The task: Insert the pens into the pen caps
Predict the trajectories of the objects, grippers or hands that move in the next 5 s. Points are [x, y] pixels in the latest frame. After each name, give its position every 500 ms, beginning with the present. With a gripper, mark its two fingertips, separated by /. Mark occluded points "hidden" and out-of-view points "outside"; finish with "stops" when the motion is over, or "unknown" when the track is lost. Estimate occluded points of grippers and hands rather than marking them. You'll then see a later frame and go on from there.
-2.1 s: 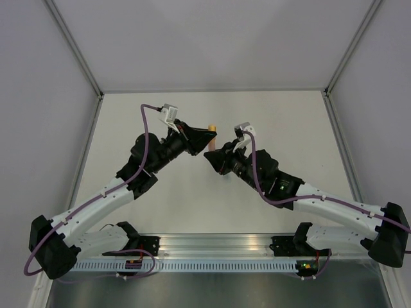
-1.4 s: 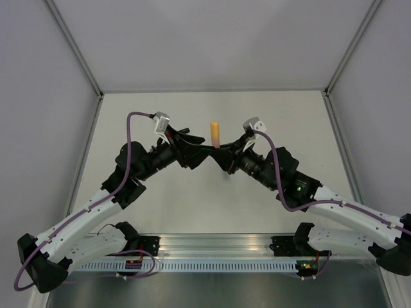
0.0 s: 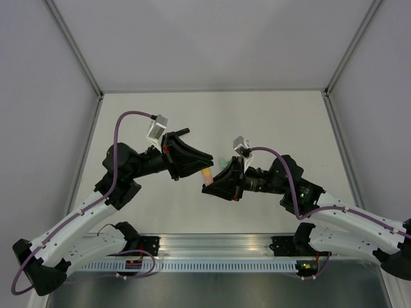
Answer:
orange highlighter: [207, 175] [206, 177] [204, 176] [203, 173] [206, 164] hidden hidden [209, 173] stops
robot's left gripper: [213, 159]/[214, 161] [215, 163]/[214, 165] [210, 161]/[210, 163] [210, 157]/[210, 159] [186, 119]/[199, 130] [164, 158]/[184, 159] [160, 156]/[179, 156] [161, 156]/[180, 157] [170, 157]/[189, 158] [175, 143]/[189, 129] [177, 142]/[183, 124]
robot's right gripper: [203, 188]/[203, 185] [202, 189]/[203, 186] [203, 185]/[204, 182] [198, 180]/[198, 178] [205, 170]/[206, 168] [201, 176]/[204, 175] [210, 176]/[212, 176] [210, 172]/[216, 172] [217, 159]/[223, 158] [229, 158]/[234, 158] [229, 157]/[235, 157]

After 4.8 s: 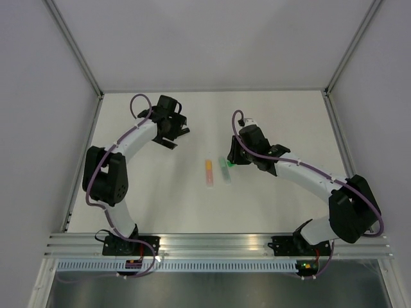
black highlighter with green tip: [179, 133] [179, 133] [179, 133] [180, 133] [179, 136] [176, 145] [170, 161] [167, 169] [167, 171] [166, 172] [175, 171]
robot's left gripper: [176, 144]/[184, 127] [178, 138]/[181, 122] [178, 140]/[180, 126] [180, 141]/[182, 129] [182, 139]/[183, 135] [177, 150]/[179, 146] [166, 169]/[169, 166] [169, 173]/[173, 172] [166, 176]/[171, 174] [166, 176]/[169, 175] [164, 182]/[168, 181]

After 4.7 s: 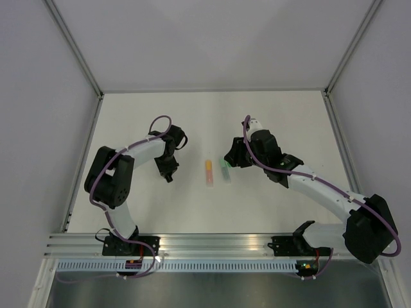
black highlighter with green tip: [166, 173] [184, 170] [196, 169] [197, 169] [198, 167] [201, 159] [205, 159] [209, 164] [204, 167] [191, 167] [178, 167]
robot's left gripper: [165, 177]/[169, 176] [178, 178]/[182, 177] [195, 173]/[199, 172] [196, 172]/[200, 171] [196, 173]/[200, 172] [199, 176]/[214, 178] [212, 173]/[217, 182] [218, 177]/[219, 182] [221, 180]/[221, 181] [218, 183]/[218, 183] [191, 173]/[192, 174]
robot's right gripper: [225, 157]/[233, 156] [215, 154]/[225, 152] [200, 154]/[210, 153] [196, 157]/[206, 156] [194, 161]/[198, 161] [195, 155]/[195, 155] [206, 149]/[206, 149] [209, 157]/[209, 157] [210, 159]/[210, 159] [221, 148]/[233, 142] [231, 153]/[241, 145]

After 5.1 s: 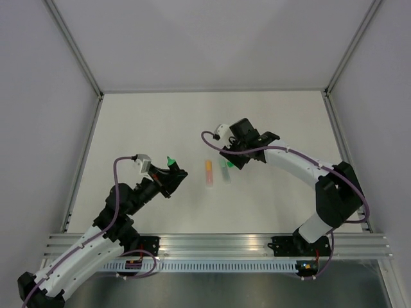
black highlighter with green tip: [174, 167] [156, 165] [152, 164] stops
robot's left gripper: [186, 170]/[187, 171] [171, 166]/[172, 167] [165, 165]/[166, 166] stops
robot's right gripper: [235, 163]/[243, 152] [234, 170]/[234, 157] [231, 169]/[230, 158] [231, 169]/[229, 159] [230, 167]/[230, 159] [232, 163]/[232, 159] [232, 163]/[233, 156] [236, 165]/[236, 156] stops

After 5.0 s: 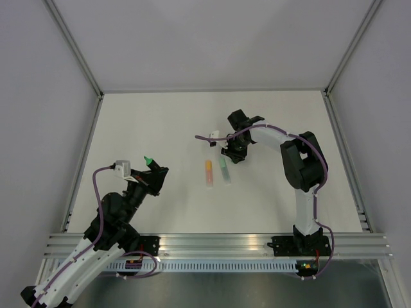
black highlighter with green tip: [153, 165] [155, 165] [177, 170] [188, 172] [189, 170] [190, 170] hidden hidden hidden hidden [192, 176]
bright green pen cap: hidden hidden hidden [215, 136] [207, 139] [196, 146] hidden hidden hidden hidden [190, 167]
robot's left gripper: [165, 167]/[167, 167] [168, 167]/[169, 167] [187, 175]/[188, 175] [198, 179]/[199, 180] [198, 176]/[199, 177] [199, 176]/[200, 177] [199, 176]/[200, 177] [199, 177]/[200, 178] stops
robot's right gripper: [235, 162]/[236, 158] [235, 162]/[236, 158] [235, 149]/[239, 146] [216, 137]/[221, 135] [204, 141]/[209, 140] [191, 150]/[196, 149] [184, 147]/[190, 146] [184, 152]/[190, 151] [184, 159]/[190, 157] [182, 164]/[194, 161] [178, 167]/[198, 159]

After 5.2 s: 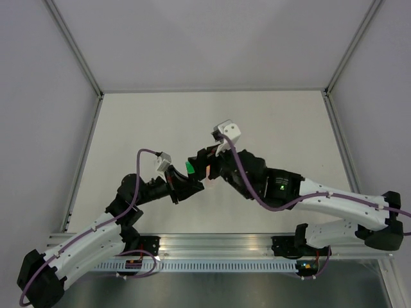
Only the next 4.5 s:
black highlighter with green tip: [192, 176] [196, 184] hidden [196, 201] [194, 206] [192, 210] [191, 213] [192, 212] [192, 209] [193, 206]
bright green pen cap: [190, 167] [195, 175] hidden [196, 192] [194, 197] [192, 201] [191, 204] [192, 203] [192, 200] [192, 197]
robot's left gripper: [203, 184]/[203, 186] [207, 196]/[207, 197] [207, 200]/[206, 202] [204, 212]/[204, 214] [202, 217]/[201, 218] [199, 221]/[198, 223] [198, 226]/[197, 227] [198, 225]/[197, 227] [197, 226]/[197, 227] [199, 221]/[199, 223]
robot's right gripper: [189, 158]/[206, 148] [188, 172]/[194, 163] [185, 175]/[186, 173] [187, 184]/[187, 184] [182, 189]/[182, 189] [180, 195]/[180, 195] [180, 200]/[180, 200] [183, 199]/[183, 199] [182, 202]/[182, 202] [182, 193]/[182, 192]

